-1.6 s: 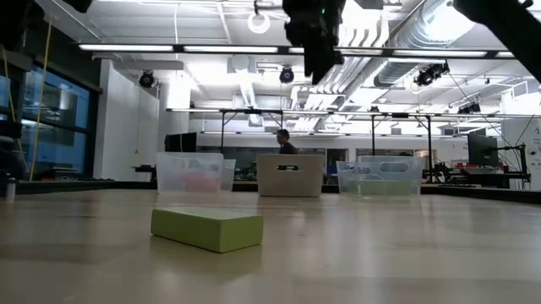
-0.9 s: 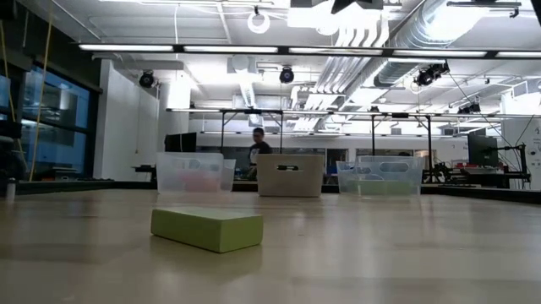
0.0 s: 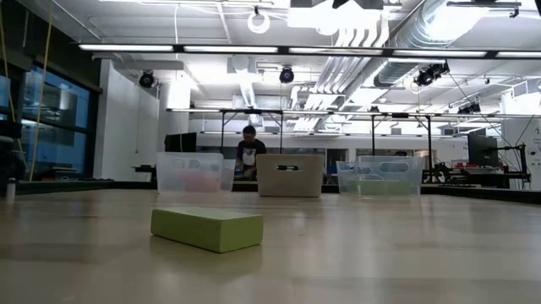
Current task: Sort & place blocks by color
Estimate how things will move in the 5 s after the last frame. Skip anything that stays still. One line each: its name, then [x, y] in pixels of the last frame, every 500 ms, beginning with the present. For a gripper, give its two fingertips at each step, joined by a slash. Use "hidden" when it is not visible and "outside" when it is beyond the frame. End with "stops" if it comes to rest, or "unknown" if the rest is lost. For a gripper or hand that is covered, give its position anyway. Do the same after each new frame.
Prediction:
robot's left gripper: outside outside outside outside outside outside outside outside outside outside [172, 105]/[175, 98]

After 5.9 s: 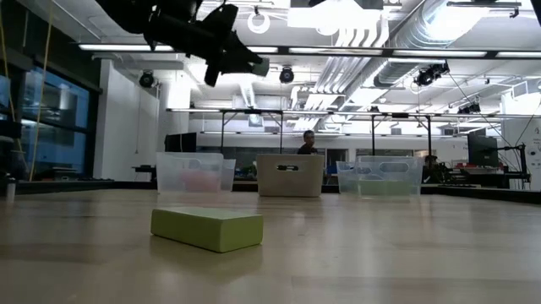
light blue block: [260, 66] [264, 38] [268, 11] [270, 4] [272, 2] hidden hidden [272, 1] [273, 1] [276, 13] [278, 63]
robot's left gripper: [258, 68]/[260, 64] [266, 17]/[266, 13] [267, 4]/[266, 0] outside outside outside outside outside outside [269, 7]/outside [256, 25]/[258, 14]
robot's right gripper: outside/[309, 6] outside outside outside outside outside/[277, 2] outside/[276, 1] outside outside outside/[278, 2] [286, 46]/[289, 50]

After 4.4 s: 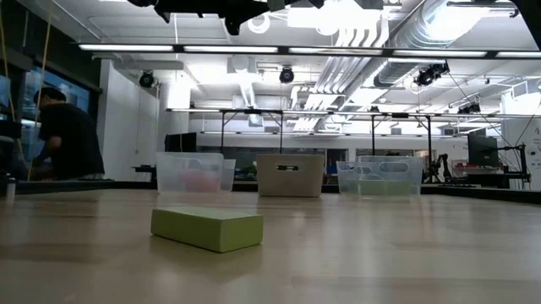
light blue block: [276, 3] [278, 53] [280, 102] [281, 142] hidden hidden hidden hidden hidden hidden hidden
robot's left gripper: [270, 5]/outside [261, 20]/[262, 10] [239, 32]/[241, 23] [232, 29]/[233, 20] [231, 31]/[232, 22] [231, 31]/[232, 22] [231, 31]/[232, 22] [231, 31]/[232, 22] [230, 33]/[232, 24] [228, 39]/[230, 31] [228, 39]/[230, 31]
robot's right gripper: outside/[277, 1] [287, 36]/[291, 40] [278, 89]/[283, 93] [280, 147]/[286, 149] [279, 167]/[285, 169] [278, 167]/[286, 169] [280, 164]/[292, 167] [289, 113]/[302, 119] [292, 90]/[304, 98] [341, 87]/[354, 93] [435, 81]/[448, 86]

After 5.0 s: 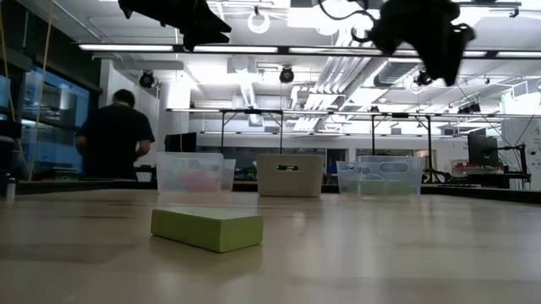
robot's left gripper: [228, 39]/[230, 31] [228, 40]/[230, 32] [227, 42]/[230, 34] [228, 42]/[231, 33] [225, 51]/[228, 41] stops
robot's right gripper: [435, 81]/[448, 86] [500, 91]/[513, 100] outside outside outside outside outside outside outside outside [529, 151]/[521, 158]

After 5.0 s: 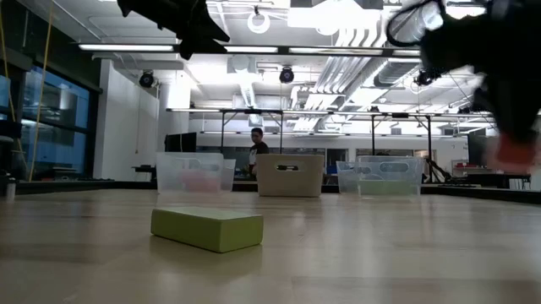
red block: [512, 151] [352, 94] [295, 56] [284, 21] [281, 3] [279, 12] [277, 14] [274, 16] stops
robot's left gripper: [226, 50]/[228, 41] [226, 50]/[229, 41] [228, 48]/[230, 40] [240, 17]/[237, 3] [262, 6]/outside [274, 20]/[271, 3] [273, 19]/[268, 1] [272, 20]/[268, 3] [273, 19]/[268, 1] [271, 23]/[267, 5] [273, 21]/[269, 6]
robot's right gripper: [529, 151]/[521, 158] [342, 90]/[347, 102] [290, 50]/[294, 61] [284, 9]/[287, 18] outside/[283, 2] [281, 7]/[282, 17] [280, 15]/[281, 24] [278, 11]/[279, 21] [273, 11]/[275, 21] stops

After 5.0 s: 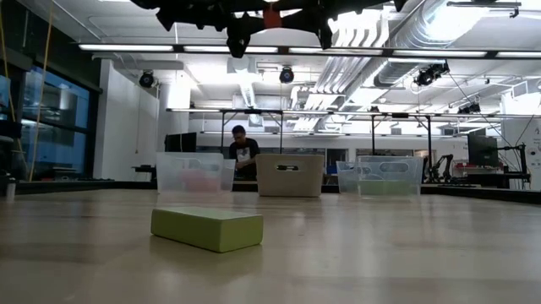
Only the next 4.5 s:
red block: [271, 15] [273, 15] [273, 18] [260, 41] [221, 113] [195, 152] [193, 164] [190, 175] [190, 181] [192, 183]
robot's left gripper: [273, 21]/[269, 6] [273, 15]/[271, 8] [273, 13]/[271, 6] [264, 38]/[263, 33] [220, 110]/[222, 109] [194, 150]/[196, 149] [179, 170]/[180, 169] [176, 178]/[178, 177] [184, 179]/[186, 177] [195, 156]/[198, 154]
robot's right gripper: [273, 11]/[275, 21] [273, 9]/[276, 22] [272, 8]/[277, 27] [288, 6]/[294, 26] [292, 11]/[299, 31] stops

